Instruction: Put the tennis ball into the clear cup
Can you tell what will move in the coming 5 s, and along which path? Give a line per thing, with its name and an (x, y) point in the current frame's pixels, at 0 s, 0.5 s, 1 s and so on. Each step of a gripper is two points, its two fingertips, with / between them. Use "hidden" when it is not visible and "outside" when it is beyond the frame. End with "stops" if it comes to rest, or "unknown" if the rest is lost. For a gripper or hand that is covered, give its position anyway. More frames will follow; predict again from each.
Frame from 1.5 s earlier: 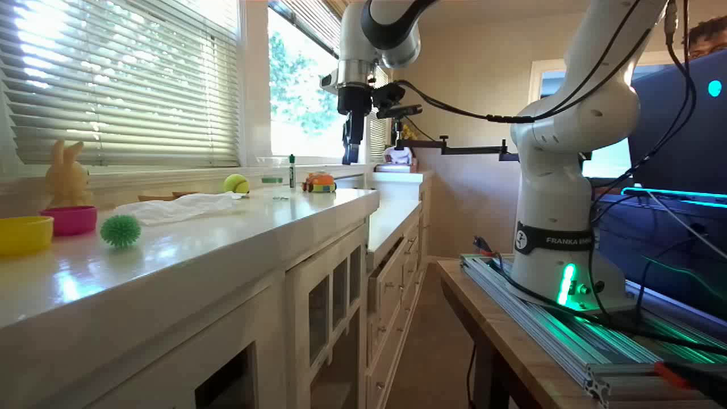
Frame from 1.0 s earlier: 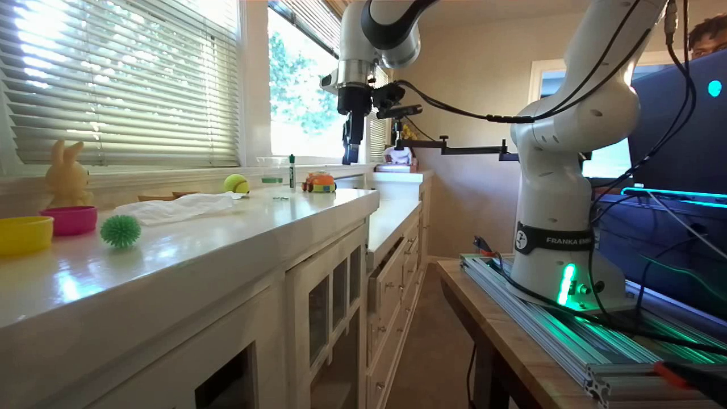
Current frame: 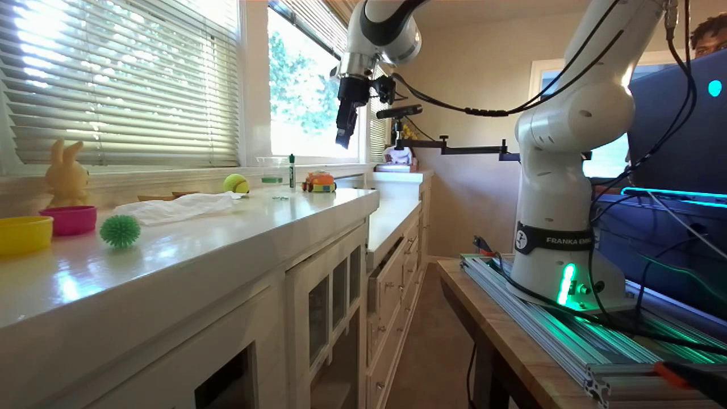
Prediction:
gripper: (344, 150)/(339, 147) (344, 150)/(339, 147) (342, 146)/(334, 145) (329, 136)/(319, 136) (305, 133)/(295, 134) (301, 135)/(292, 137) (301, 136)/(291, 137) (288, 132)/(278, 132) (276, 145)/(265, 145) (271, 149)/(261, 149) (266, 150)/(255, 150)

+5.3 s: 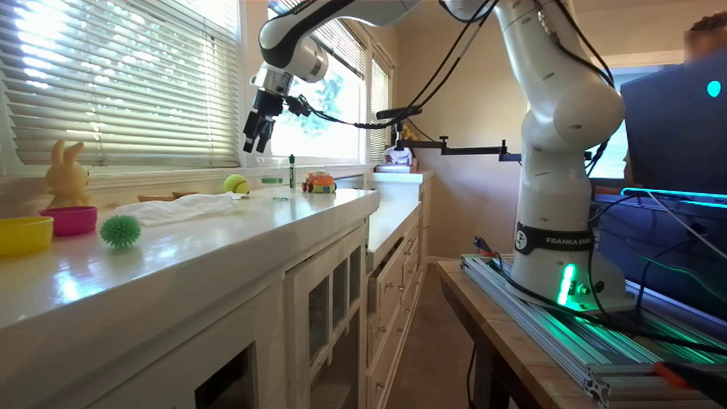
yellow tennis ball: (236, 186) (236, 186) (236, 186) (236, 186) (236, 186) (236, 186) (233, 184) (230, 163) (242, 132) (262, 118) (276, 126)
gripper: (259, 152)/(248, 152) (245, 160)/(233, 160) (244, 170)/(231, 170) (245, 175)/(233, 174) (244, 180)/(234, 180) (242, 182)/(235, 182) (242, 181)/(235, 181) (236, 164)/(229, 163) (245, 122)/(239, 120) (275, 112)/(269, 110) (289, 124)/(283, 123)

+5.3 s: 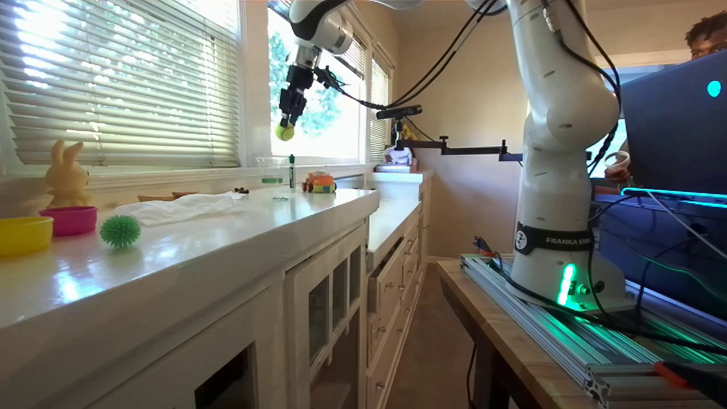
yellow tennis ball: (285, 132) (279, 136) (273, 141) (271, 144) (271, 158) (271, 176) stops
gripper: (291, 128)/(284, 127) (285, 134)/(278, 133) (280, 138)/(272, 137) (279, 142)/(270, 141) (278, 145)/(270, 143) (278, 147)/(269, 146) (281, 144)/(267, 142) (277, 136)/(263, 131) (261, 128)/(246, 120) (259, 129)/(240, 125) (261, 135)/(241, 130)

